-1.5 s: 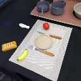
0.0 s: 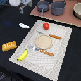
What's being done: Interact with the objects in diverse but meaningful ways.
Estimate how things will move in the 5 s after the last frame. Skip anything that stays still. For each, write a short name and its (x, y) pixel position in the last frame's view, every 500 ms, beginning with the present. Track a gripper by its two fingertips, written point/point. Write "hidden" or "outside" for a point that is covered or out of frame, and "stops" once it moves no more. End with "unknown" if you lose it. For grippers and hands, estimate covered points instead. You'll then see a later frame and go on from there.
gripper: (22, 10)/(30, 4) (16, 22)/(24, 15) (10, 30)/(18, 22) (8, 33)/(14, 24) (5, 37)/(9, 27) (6, 40)/(8, 31) (7, 43)/(8, 34) (8, 45)/(9, 36) (9, 48)/(10, 39) (11, 49)/(12, 41) (11, 48)/(12, 43)

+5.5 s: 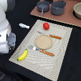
toy bread loaf: (8, 46) (15, 40) (21, 33) (28, 29) (37, 30) (43, 33) (44, 37) (44, 41) stops
gripper: (9, 47)/(10, 41) (12, 39)/(12, 34) (22, 31)/(21, 26) (33, 27)/(30, 22) (42, 30)/(39, 25) (47, 34)/(45, 29) (47, 38)/(45, 33) (48, 41)/(46, 36) (48, 42)/(47, 36) (49, 44)/(48, 35) (50, 40)/(50, 29)

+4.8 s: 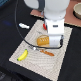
gripper: (51, 43)/(50, 32) (47, 40)/(47, 29) (36, 48)/(39, 35) (26, 53)/(30, 41) (21, 56)/(23, 43) (23, 58)/(22, 45) (25, 58)/(20, 46) (26, 60)/(21, 49) (25, 60)/(20, 50) (25, 60)/(19, 51) (25, 59)/(21, 53)

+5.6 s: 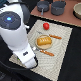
yellow toy banana: (24, 56) (25, 55) hidden hidden hidden hidden (11, 47) (10, 49) (10, 49) (10, 49) (11, 49)
gripper: (24, 58)/(22, 55) (25, 58)/(24, 55) (26, 57)/(26, 54) (19, 55)/(19, 52) (12, 50)/(12, 47) (9, 46)/(9, 43) (8, 48)/(8, 45) (7, 50)/(7, 47) (8, 50)/(8, 47) (9, 51)/(8, 47) (9, 53)/(9, 43)

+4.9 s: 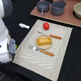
gripper: (9, 53)/(9, 44) (13, 48)/(12, 38) (19, 41)/(18, 32) (19, 37)/(23, 28) (23, 32)/(25, 24) (26, 28)/(27, 20) (26, 25)/(28, 18) (24, 26)/(27, 19) (23, 27)/(26, 20) (23, 27)/(27, 20) (23, 28)/(27, 21)

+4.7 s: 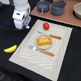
white toy fish: (24, 26) (24, 26) (24, 26) (25, 25) (26, 23) (28, 21) (31, 24) (33, 30) (34, 37) (34, 44) (33, 46)
gripper: (23, 27)/(27, 20) (23, 27)/(27, 21) (24, 27)/(27, 22) (25, 26)/(26, 24) (26, 22)/(27, 20) (28, 21)/(29, 19) (31, 24)/(32, 22) (33, 31)/(35, 28) (33, 39)/(36, 36) (32, 44)/(35, 42) (30, 49)/(34, 47)

